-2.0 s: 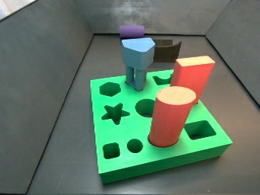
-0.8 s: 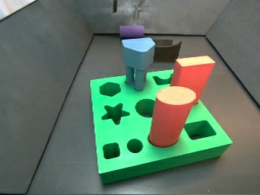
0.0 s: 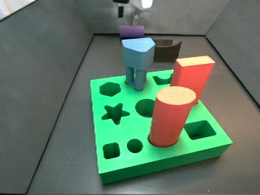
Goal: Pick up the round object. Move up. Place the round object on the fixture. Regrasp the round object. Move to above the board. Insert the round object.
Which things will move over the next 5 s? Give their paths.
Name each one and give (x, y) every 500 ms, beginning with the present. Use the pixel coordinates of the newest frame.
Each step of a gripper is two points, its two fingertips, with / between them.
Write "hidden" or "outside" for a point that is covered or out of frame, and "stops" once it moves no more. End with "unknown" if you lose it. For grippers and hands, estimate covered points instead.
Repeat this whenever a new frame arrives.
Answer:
purple cylinder: (132, 32) (132, 32) (132, 32) (132, 32) (133, 34) (134, 35) (135, 35) (136, 29) (137, 16) (138, 6) hidden
gripper: (135, 27)/(122, 19) (133, 30)/(125, 22) (133, 32)/(127, 24) (127, 43)/(125, 33) (130, 45)/(129, 35) (130, 43)/(129, 38) (131, 44)/(130, 39) (132, 37)/(131, 33) (133, 26)/(132, 22) (133, 10)/(132, 7) outside

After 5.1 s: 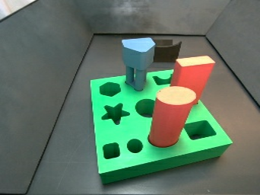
purple cylinder: hidden (151, 0) (166, 1) (165, 1) (165, 1) (163, 3) (162, 6) (160, 28) (163, 37) stops
gripper: outside (155, 4)/(147, 2) (171, 8)/(159, 7) (173, 6)/(160, 7) (173, 5)/(160, 7) (173, 5)/(160, 6) (172, 9)/(159, 9) (169, 32)/(157, 32) (168, 46)/(157, 46) (173, 46)/(152, 46) (179, 32)/(153, 32)

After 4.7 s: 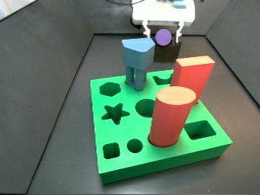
gripper: (176, 44)/(151, 43) (180, 25)/(154, 24) (185, 9)/(156, 7) (187, 2)/outside (185, 2)/outside (184, 1)/outside outside outside (178, 3)/(151, 1) (174, 24)/(148, 23) (171, 41)/(148, 41)

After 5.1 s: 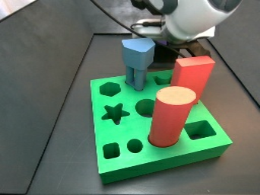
purple cylinder: (163, 37) (163, 37) (166, 31) (171, 10) (175, 0) hidden hidden hidden hidden hidden hidden
gripper: (171, 42)/(148, 43) (172, 44)/(149, 44) (169, 35)/(158, 36) (179, 9)/(167, 11) outside outside outside outside outside outside outside

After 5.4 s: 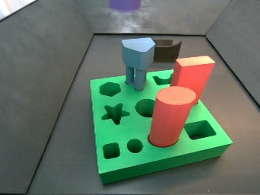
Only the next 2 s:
purple cylinder: (125, 1) (138, 20) (145, 58) (148, 82) (153, 92)
gripper: outside (155, 8)/(128, 6) (162, 59)/(139, 57) (160, 87)/(139, 84) (165, 88)/(144, 86)

